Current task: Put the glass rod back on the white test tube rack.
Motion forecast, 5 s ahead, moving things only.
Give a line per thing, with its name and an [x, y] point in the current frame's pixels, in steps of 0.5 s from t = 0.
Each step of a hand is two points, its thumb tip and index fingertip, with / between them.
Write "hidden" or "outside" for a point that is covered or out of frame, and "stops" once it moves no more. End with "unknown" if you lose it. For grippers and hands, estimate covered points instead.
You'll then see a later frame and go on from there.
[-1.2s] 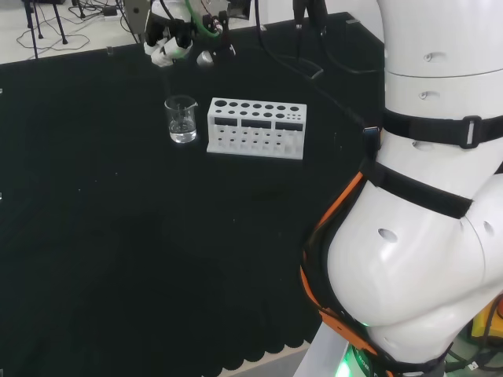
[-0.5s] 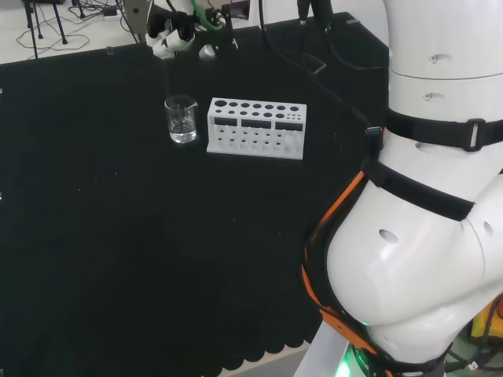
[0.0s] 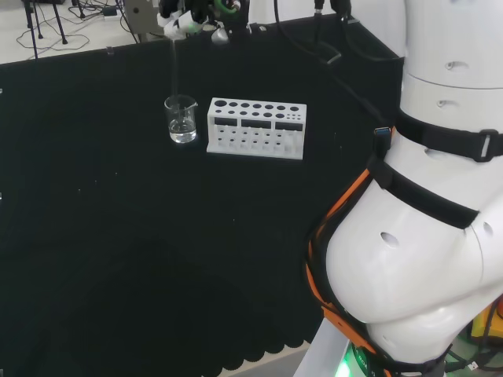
clear glass rod: [174, 67] [203, 48] [234, 39] [257, 35] [277, 31] [280, 32] [278, 34] [281, 41] [286, 52] [286, 59] [287, 62]
five-fingered robot hand: [174, 34]/[167, 23] [205, 14]/[199, 5] [238, 5]/[233, 0] [263, 2]/[257, 0] [284, 0]/[279, 0] [287, 0]/[281, 0] [287, 1]/[282, 0] [290, 5]/[285, 1] [294, 16]/[288, 7] [294, 26]/[288, 17] [294, 30]/[289, 21]

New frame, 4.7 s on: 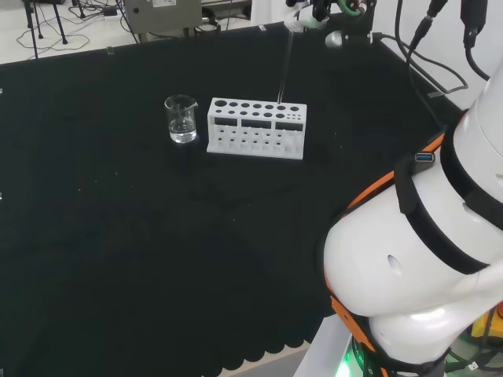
clear glass rod: [287, 59] [287, 64] [287, 66] [287, 69] [286, 71] [285, 74] [284, 80] [283, 85] [284, 92] [284, 96] [283, 98]
five-fingered robot hand: [295, 27]/[289, 18] [294, 31]/[289, 22] [294, 33]/[289, 25] [293, 35]/[287, 25] [291, 36]/[285, 26] [290, 40]/[285, 30] [289, 48]/[283, 37] [287, 55]/[281, 44] [287, 63]/[282, 51] [287, 67]/[282, 56] [286, 69]/[281, 58]

